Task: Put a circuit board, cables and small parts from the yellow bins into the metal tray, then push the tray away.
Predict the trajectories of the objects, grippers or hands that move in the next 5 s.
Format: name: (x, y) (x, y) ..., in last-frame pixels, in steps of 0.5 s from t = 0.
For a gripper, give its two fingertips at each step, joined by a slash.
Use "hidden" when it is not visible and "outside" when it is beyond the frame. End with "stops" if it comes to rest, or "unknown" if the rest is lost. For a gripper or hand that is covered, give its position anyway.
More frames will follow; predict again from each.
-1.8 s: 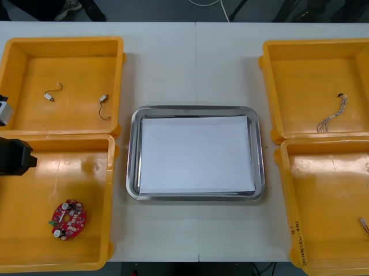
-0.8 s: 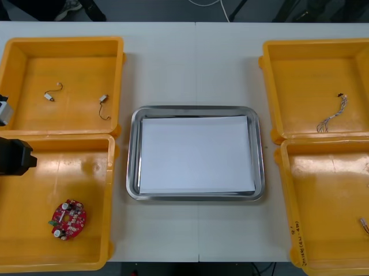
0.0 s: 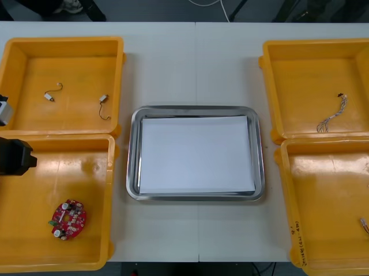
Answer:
left gripper: (36, 163)/(32, 151) (36, 163)/(32, 151) (36, 163)/(32, 151) (36, 163)/(32, 151) (36, 163)/(32, 151) (37, 165)/(33, 153) (36, 168)/(31, 156) (31, 168)/(23, 165) (32, 167)/(14, 179) (34, 174)/(13, 192) (36, 186)/(16, 205)

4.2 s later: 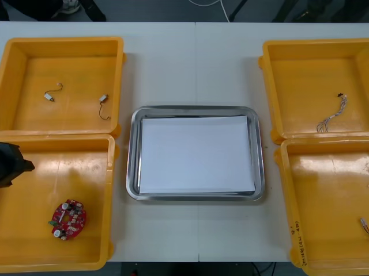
left gripper: (33, 167)/(11, 183) (35, 179)/(14, 197) (36, 191)/(18, 211) (40, 200)/(23, 221) (48, 204)/(31, 224) (54, 208)/(38, 228) (58, 213)/(41, 233) (62, 214)/(45, 234) (61, 220)/(43, 240) stops
right gripper: outside outside outside outside outside outside outside outside (361, 223)/(368, 240) (358, 224)/(368, 240) (352, 227)/(366, 239)

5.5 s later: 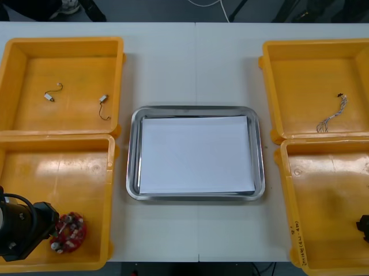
left gripper: (58, 231)/(50, 236) (56, 233)/(52, 235) (51, 222)/(47, 225) (46, 211)/(41, 215) (42, 207)/(37, 211) (37, 206)/(32, 210) (33, 213)/(27, 218) (36, 211)/(22, 225) (40, 209)/(19, 231) (43, 211)/(23, 231) (49, 212)/(29, 232)
right gripper: (357, 226)/(364, 239) (359, 223)/(363, 235) (361, 212)/(365, 222) (362, 201)/(366, 209) (362, 194)/(366, 202) (362, 190)/(365, 198) (361, 185)/(364, 193) (365, 182)/(367, 194) (367, 181)/(368, 197) (363, 190)/(368, 205) (355, 197)/(368, 212)

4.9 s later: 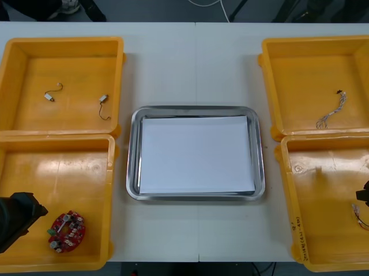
red circuit board: (67, 232) (67, 232) (67, 232) (67, 232) (67, 232) (67, 233) (64, 234) (58, 226) (52, 218) (45, 209) (35, 193)
red and black cable: (363, 220) (363, 220) (363, 220) (363, 220) (363, 220) (364, 221) hidden hidden hidden (355, 200) (344, 201)
left gripper: (47, 212)/(28, 232) (54, 213)/(36, 232) (58, 217)/(40, 236) (61, 221)/(43, 239) (62, 223)/(45, 239) (59, 227)/(49, 237) (56, 230)/(51, 234) (48, 221)/(44, 225) (41, 213)/(36, 217) (33, 203)/(29, 207) (23, 185)/(19, 189)
right gripper: (357, 195)/(368, 210) (349, 201)/(364, 216) (346, 204)/(358, 217) (344, 206)/(353, 218) (350, 208)/(351, 216) (353, 210)/(355, 217) (363, 206)/(365, 213) (357, 198)/(360, 206) (351, 190)/(356, 198) (345, 184)/(352, 192) (339, 182)/(353, 193)

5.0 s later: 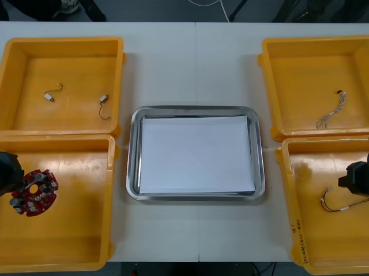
red circuit board: (35, 193) (54, 181) (94, 174) (122, 168) (147, 166) (153, 170) (159, 175) stops
red and black cable: (344, 201) (344, 201) (344, 201) (344, 201) (344, 201) (344, 201) (344, 201) (344, 201) (342, 200) (348, 201) (354, 202)
left gripper: (23, 185)/(19, 189) (44, 170)/(41, 174) (90, 159)/(86, 163) (121, 154)/(117, 158) (150, 152)/(145, 155) (157, 157)/(152, 160) (164, 162)/(159, 164) (166, 161)/(160, 164) (167, 159)/(157, 165) (154, 150)/(146, 155) (140, 140)/(134, 146)
right gripper: (339, 182)/(353, 193) (342, 185)/(356, 195) (356, 168)/(368, 182) (357, 179)/(368, 194) (355, 189)/(368, 206) (347, 192)/(361, 211) (338, 194)/(352, 214) (333, 198)/(347, 218) (336, 202)/(342, 210) (349, 200)/(352, 207) (361, 198)/(363, 204)

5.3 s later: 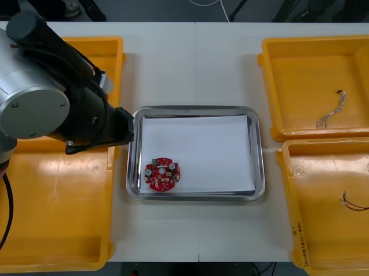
red and black cable: (357, 203) (362, 185) (363, 166) (347, 149) (314, 140) (283, 144) (259, 155) (236, 164) (223, 170) (218, 173) (217, 172)
left gripper: (132, 134)/(127, 140) (105, 133)/(96, 139) (75, 132)/(62, 138) (54, 127)/(35, 133) (48, 117)/(24, 123) (47, 107)/(24, 111) (50, 101)/(28, 106) (47, 97)/(26, 103) (54, 95)/(34, 100) (58, 95)/(39, 100) (59, 96)/(40, 101)
right gripper: (368, 197)/(368, 202) outside outside outside (320, 145)/(324, 149) (290, 151)/(293, 155) (267, 160)/(270, 164) (242, 167)/(246, 171) (227, 173)/(231, 177) (221, 173)/(225, 179) (218, 172)/(224, 180)

